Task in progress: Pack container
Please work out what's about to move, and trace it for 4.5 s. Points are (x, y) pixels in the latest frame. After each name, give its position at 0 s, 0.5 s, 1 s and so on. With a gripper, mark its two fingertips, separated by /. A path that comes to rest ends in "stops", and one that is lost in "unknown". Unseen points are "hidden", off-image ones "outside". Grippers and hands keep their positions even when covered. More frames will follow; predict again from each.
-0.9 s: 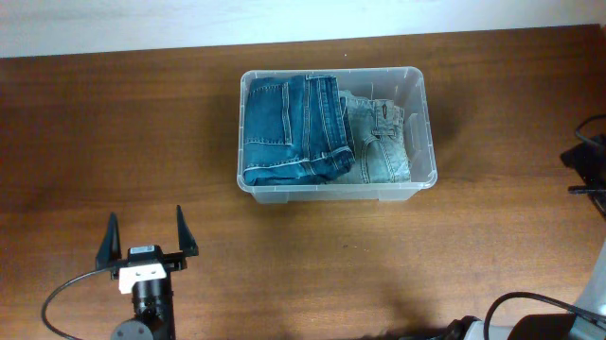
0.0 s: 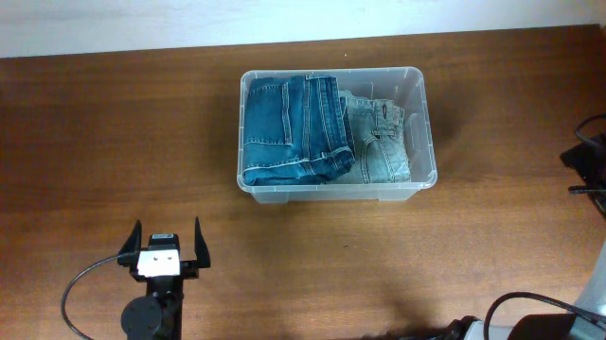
robot's right gripper: (579, 167)/outside (579, 167)/outside (579, 167)/outside (580, 165)/outside (527, 148)/(568, 185) (472, 180)/(509, 200) (452, 191)/(491, 203) (439, 197)/(484, 204) stops

